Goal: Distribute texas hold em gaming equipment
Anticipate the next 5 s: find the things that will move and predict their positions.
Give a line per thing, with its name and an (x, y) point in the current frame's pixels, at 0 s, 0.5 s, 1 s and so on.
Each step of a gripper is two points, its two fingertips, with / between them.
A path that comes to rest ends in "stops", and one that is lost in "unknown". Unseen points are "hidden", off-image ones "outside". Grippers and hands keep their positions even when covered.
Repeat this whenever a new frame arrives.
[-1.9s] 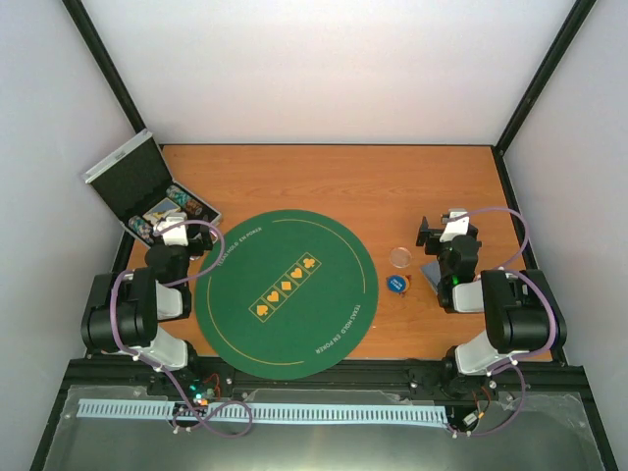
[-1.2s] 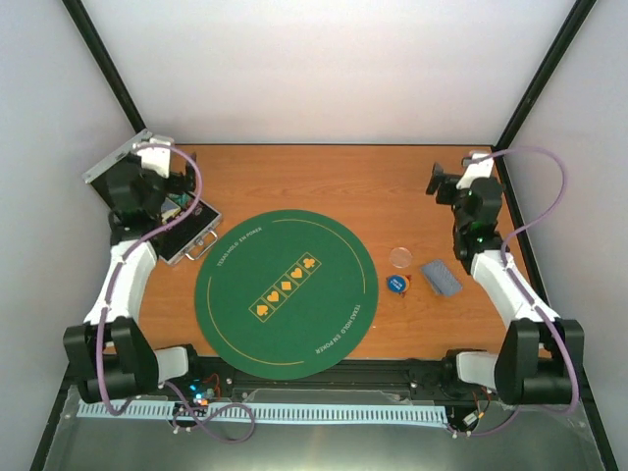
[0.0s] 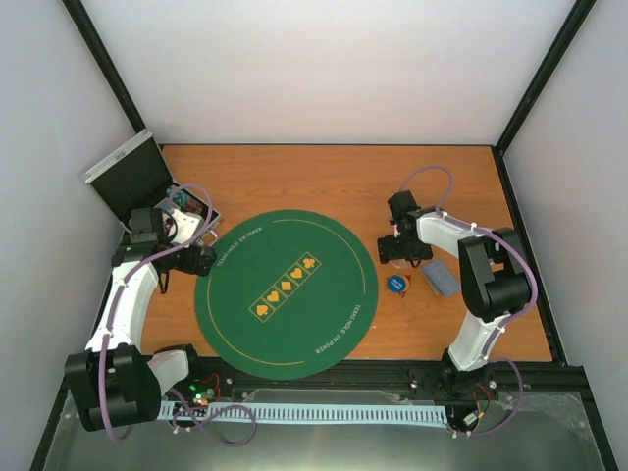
clear round dealer button: (400, 257) (394, 249) (368, 243) (333, 241) stops
blue small blind button: (395, 284) (395, 284) (395, 284) (395, 284) (395, 284) (395, 284) (395, 284) (395, 284) hidden hidden (371, 267)
orange big blind button: (399, 284) (399, 284) (399, 284) (399, 284) (399, 284) (399, 284) (399, 284) hidden hidden (411, 289) (412, 290)
black and red triangular marker: (401, 284) (401, 284) (401, 284) (401, 284) (401, 284) (401, 284) (401, 284) (401, 284) hidden hidden (411, 276)
robot's right gripper: (384, 259)/(415, 256) (390, 257)/(410, 254) (339, 230)/(358, 224) (322, 241)/(340, 233) (321, 231)/(353, 218) (372, 272)/(408, 262) (388, 278)/(413, 277) (387, 284)/(409, 282) (389, 285)/(406, 283) (391, 275)/(395, 274) (384, 272)/(386, 271)

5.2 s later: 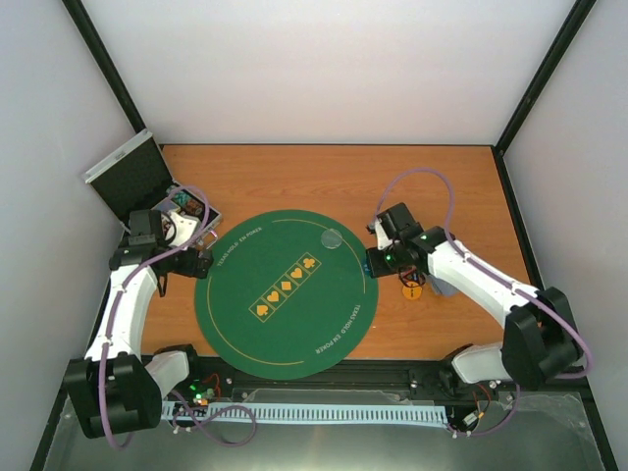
blue small blind button: (371, 267) (303, 270) (282, 273) (276, 271) (271, 269) (250, 254) (241, 250) (239, 250) (242, 252) stops
robot's left gripper: (178, 251)/(212, 259) (250, 217)/(259, 236) (284, 264)/(283, 272) (282, 269)/(281, 273) (274, 261)/(275, 262) (255, 244)/(256, 244) (242, 238)/(243, 239) (246, 238)/(247, 238) (240, 239)/(249, 241) (221, 213)/(245, 224) (221, 222)/(245, 235)
robot's right gripper: (368, 266)/(369, 266) (307, 267)/(307, 266) (282, 271)/(283, 270) (282, 273)/(283, 270) (292, 266)/(302, 248) (318, 250)/(343, 234) (332, 249)/(363, 236) (336, 252)/(368, 239) (353, 257)/(389, 247) (395, 277)/(433, 280) (401, 288)/(431, 296)

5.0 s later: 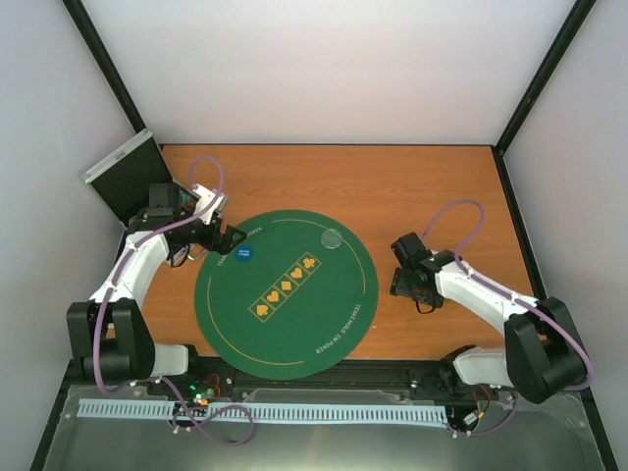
robot's left gripper: (222, 222)/(246, 235) (224, 223)/(247, 236) (225, 225)/(248, 238) (225, 229)/(247, 243) (222, 230)/(245, 245) (220, 231)/(244, 246) (219, 231)/(243, 247) (215, 231)/(240, 246) (196, 229)/(226, 243) (170, 243)/(204, 251) (126, 237)/(160, 241)
robot's right gripper: (401, 288)/(430, 296) (401, 289)/(425, 296) (403, 286)/(420, 291) (392, 282)/(410, 285) (319, 332)/(334, 320) (314, 351)/(331, 334) (309, 325)/(340, 301) (364, 234)/(401, 231) (372, 229)/(404, 231) (368, 236)/(399, 236) (347, 231)/(374, 229)

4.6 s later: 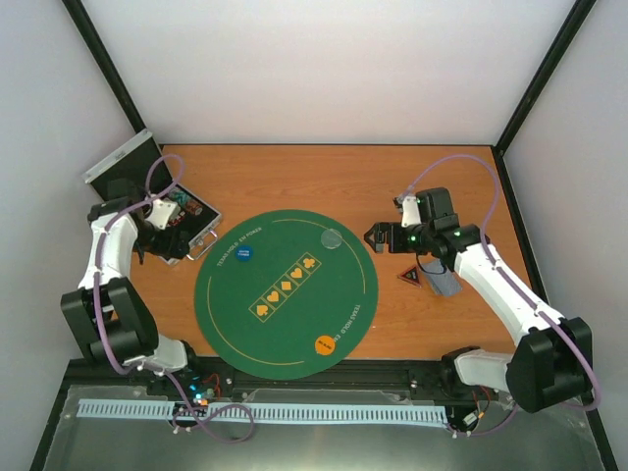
robot's left gripper: (154, 245)/(188, 250) (125, 229)/(152, 235) (134, 227)/(151, 232) (141, 225)/(155, 230) (142, 229)/(157, 235) (141, 227)/(158, 233) (143, 226)/(159, 233) (148, 230)/(165, 238) (146, 228)/(163, 236) (143, 224)/(159, 231) (147, 227)/(159, 233)
robot's right gripper: (366, 237)/(396, 237) (326, 211)/(352, 207) (284, 202)/(312, 194) (289, 208)/(318, 199) (290, 210)/(318, 199) (292, 212)/(321, 200) (296, 214)/(325, 202) (297, 215)/(326, 203) stops

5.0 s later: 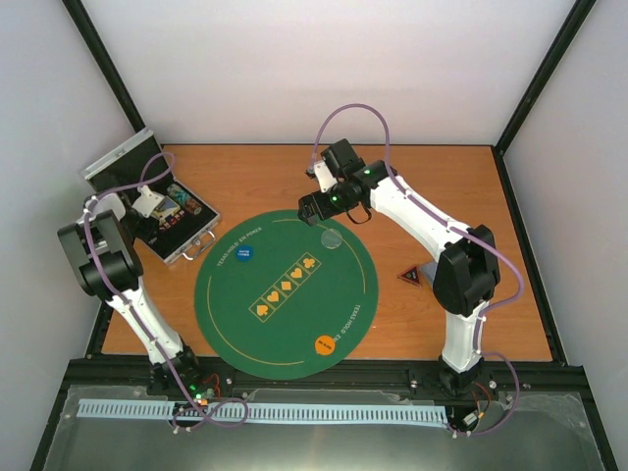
black and white poker chip: (152, 237) (154, 226) (185, 202) (225, 195) (228, 195) hidden hidden hidden hidden hidden hidden
robot's left gripper: (147, 228)/(158, 232) (148, 224)/(160, 228) (164, 188)/(177, 191) (227, 184)/(234, 185) (233, 193)/(239, 190) (233, 191)/(239, 188) (233, 192)/(239, 189) (234, 191)/(240, 189) (233, 189)/(239, 187) (233, 192)/(238, 189) (253, 232)/(257, 227)
robot's right gripper: (300, 218)/(329, 205) (300, 219)/(330, 207) (300, 212)/(330, 195) (248, 217)/(269, 182) (227, 210)/(238, 185) (225, 200)/(231, 184) (235, 217)/(241, 189) (235, 204)/(238, 180) (228, 201)/(232, 180) (230, 202)/(233, 185) (250, 241)/(253, 225)

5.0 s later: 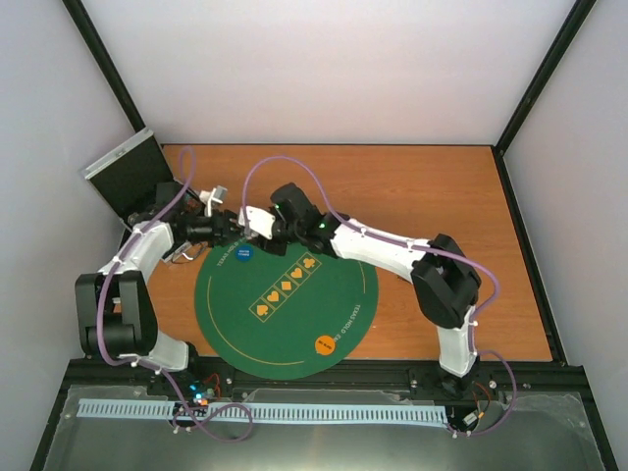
black and white poker chip: hidden (291, 271) (301, 278) (315, 288) (329, 297) (329, 299) (329, 299) (329, 298) (328, 297) (328, 296) hidden
robot's left gripper: (252, 231)/(256, 226) (283, 264)/(287, 258) (315, 284)/(320, 279) (328, 296)/(334, 292) (331, 296)/(337, 293) (329, 283)/(339, 282) (312, 263)/(327, 264) (298, 248)/(314, 250) (282, 232)/(299, 234) (275, 227)/(294, 230) (253, 217)/(274, 218)
robot's right gripper: (249, 240)/(253, 225) (279, 272)/(284, 257) (310, 293)/(319, 281) (323, 305)/(335, 296) (326, 306)/(337, 297) (328, 309)/(340, 300) (328, 309)/(340, 300) (327, 310)/(338, 300) (325, 307)/(335, 297) (328, 307)/(339, 296) (301, 334)/(307, 320)

